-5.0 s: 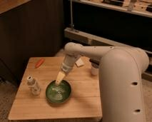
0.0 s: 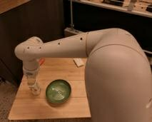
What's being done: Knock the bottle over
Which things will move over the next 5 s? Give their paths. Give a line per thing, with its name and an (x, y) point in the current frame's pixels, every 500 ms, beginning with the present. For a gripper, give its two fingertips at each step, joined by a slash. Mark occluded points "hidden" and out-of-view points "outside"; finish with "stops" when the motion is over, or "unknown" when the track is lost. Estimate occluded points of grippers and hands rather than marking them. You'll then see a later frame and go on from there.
robot's right gripper: (31, 83)/(31, 81) (31, 82)/(31, 81) (30, 81)/(31, 80) (30, 82)/(30, 80) (28, 82)/(28, 81) (28, 82)/(28, 81) (27, 82)/(27, 81) (27, 82)/(27, 81) (26, 83)/(26, 81) stops

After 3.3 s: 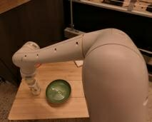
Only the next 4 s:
white labeled bottle: (34, 86) (34, 86) (34, 86) (34, 86) (34, 86) (34, 86) (34, 86) (35, 84) (37, 80)
robot's right gripper: (27, 82)/(27, 81) (26, 83)/(26, 81) (26, 83)/(26, 81) (25, 83)/(25, 81) (25, 83)/(25, 81) (26, 82)/(26, 81) (27, 82)/(27, 81) (28, 80)/(28, 79) (30, 77)/(30, 76)

